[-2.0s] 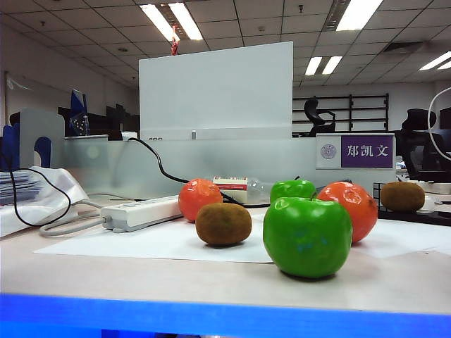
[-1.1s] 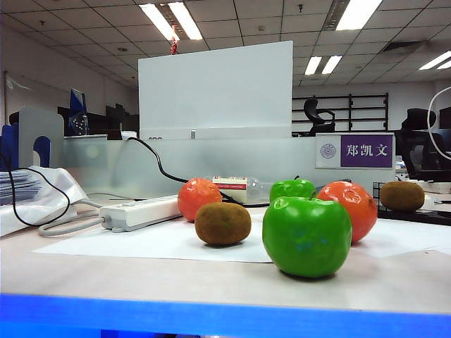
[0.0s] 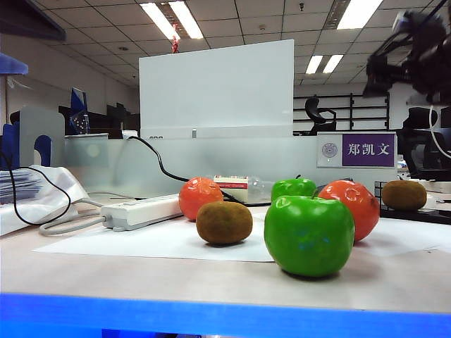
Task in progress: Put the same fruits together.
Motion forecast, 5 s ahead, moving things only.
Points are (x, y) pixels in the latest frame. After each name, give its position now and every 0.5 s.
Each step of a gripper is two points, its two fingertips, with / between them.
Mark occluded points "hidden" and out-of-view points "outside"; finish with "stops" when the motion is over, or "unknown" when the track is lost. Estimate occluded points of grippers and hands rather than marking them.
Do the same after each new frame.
brown kiwi: (402, 196) (402, 196) (399, 194) (385, 194) (376, 191) (365, 176) (332, 116) (252, 81) (220, 145) (204, 167) (204, 162)
robot's left gripper: (27, 67)/(65, 37) (51, 68)/(85, 43) (51, 65)/(85, 41) (51, 65)/(85, 41) (51, 64)/(85, 40) (51, 64)/(85, 39) (46, 64)/(83, 41) (42, 59)/(81, 38) (40, 59)/(80, 40) stops
robot's right gripper: (366, 95)/(410, 102) (422, 139)/outside (382, 189)/(424, 196) (363, 190)/(403, 196) (361, 201)/(389, 206) (351, 183)/(376, 188) (317, 126)/(339, 136) (235, 75)/(257, 88) (204, 159)/(230, 164) (189, 177)/(215, 182) (187, 168)/(213, 173)

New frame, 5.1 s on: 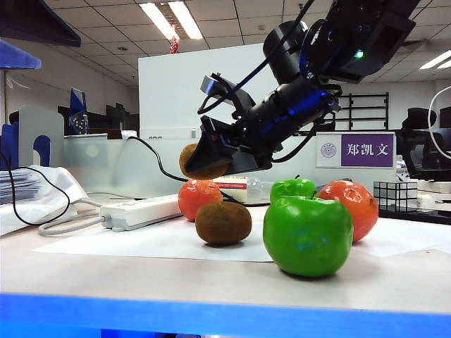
brown kiwi: (204, 161) (204, 195) (213, 205) (217, 212) stops
green apple: (293, 199) (293, 199) (293, 199) (293, 199) (293, 199) (293, 199) (288, 198) (276, 197) (263, 200) (246, 201) (239, 200)
orange fruit: (345, 212) (345, 212) (345, 212) (345, 212) (345, 212) (345, 212) (335, 211) (345, 213) (408, 223) hidden hidden
robot's left gripper: (40, 62)/(80, 43) (40, 62)/(80, 43) (40, 62)/(80, 43) (40, 67)/(80, 47) (41, 68)/(81, 49) (41, 67)/(81, 48) (41, 64)/(81, 46) (41, 65)/(81, 47) (41, 65)/(81, 47) (40, 69)/(81, 51) (40, 70)/(81, 52)
robot's right gripper: (188, 169)/(215, 174) (183, 174)/(224, 181) (185, 175)/(223, 181) (182, 126)/(219, 135) (252, 137)/(287, 143) (274, 153)/(309, 160) (274, 175)/(309, 182) (277, 212)/(313, 220) (264, 199)/(299, 207) (236, 202)/(271, 212) (225, 179)/(258, 191)

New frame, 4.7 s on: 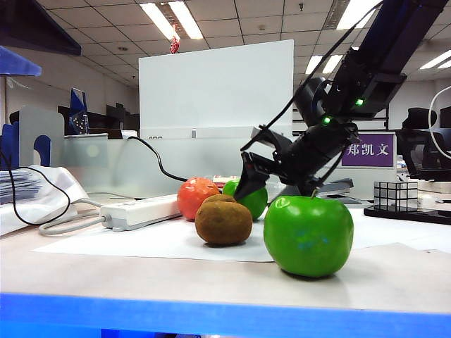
green apple: (245, 200) (235, 200) (234, 201) (238, 201) (245, 194) (270, 165) (296, 136) (320, 130) (339, 158) (349, 177) (357, 198)
orange fruit: (198, 199) (187, 200) (185, 200) (189, 201) stops
robot's left gripper: (40, 70)/(81, 52) (41, 70)/(81, 53) (41, 70)/(81, 53) (41, 70)/(81, 53) (41, 70)/(81, 53) (41, 71)/(81, 53) (41, 67)/(81, 49) (41, 67)/(81, 49) (47, 67)/(85, 45) (76, 57)/(95, 16) (84, 54)/outside
robot's right gripper: (234, 199)/(269, 210) (211, 181)/(245, 193) (209, 192)/(243, 203) (213, 196)/(246, 205) (219, 195)/(249, 203) (251, 148)/(280, 156) (266, 123)/(293, 133) (287, 120)/(318, 133) (302, 152)/(335, 165) (310, 170)/(344, 183) (316, 190)/(352, 200)

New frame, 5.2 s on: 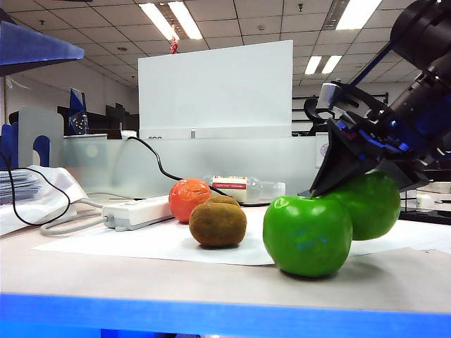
green apple: (359, 205) (354, 215) (348, 221) (341, 222) stops
robot's left gripper: (84, 54)/(94, 0) (84, 54)/(94, 0) (84, 54)/outside (84, 54)/outside (84, 47)/outside (85, 46)/outside (91, 44)/outside stops
robot's right gripper: (317, 193)/(353, 203) (312, 183)/(353, 192) (308, 173)/(351, 183) (339, 95)/(382, 107) (436, 68)/outside outside outside outside outside outside outside

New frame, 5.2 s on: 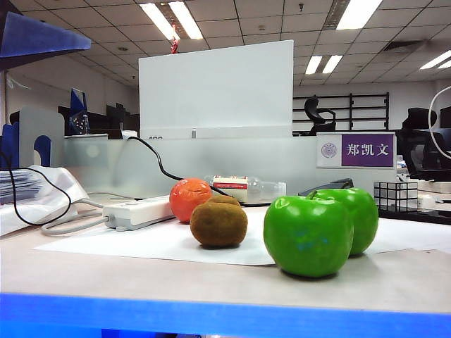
orange fruit: hidden (393, 144) (303, 154) (249, 164) (238, 184) (233, 192) (239, 194) (245, 199) (244, 196) (242, 191) (240, 188)
robot's left gripper: (91, 44)/outside (88, 48)/outside (67, 65)/(97, 38) (62, 87)/(96, 68) (66, 85)/(85, 76) (66, 89)/(83, 81) stops
robot's right gripper: outside (376, 136)/(414, 149) (277, 151)/(306, 165) (235, 154)/(260, 170) (226, 184)/(251, 198) (217, 182)/(243, 196) (224, 190)/(252, 201) (226, 195)/(260, 207) (225, 192)/(258, 204) (223, 182)/(256, 195) (222, 181)/(255, 196)

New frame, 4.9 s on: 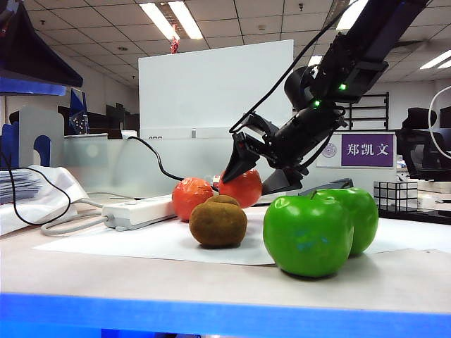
orange fruit: (240, 187) (240, 188) (239, 192) (242, 200) stops
robot's left gripper: (66, 90)/(83, 83) (66, 91)/(83, 83) (66, 90)/(83, 83) (66, 90)/(83, 83) (66, 91)/(83, 83) (83, 24)/(84, 23) outside outside outside outside outside
robot's right gripper: (222, 181)/(255, 196) (222, 182)/(253, 195) (218, 176)/(245, 188) (220, 184)/(251, 196) (216, 159)/(246, 171) outside outside outside outside outside outside

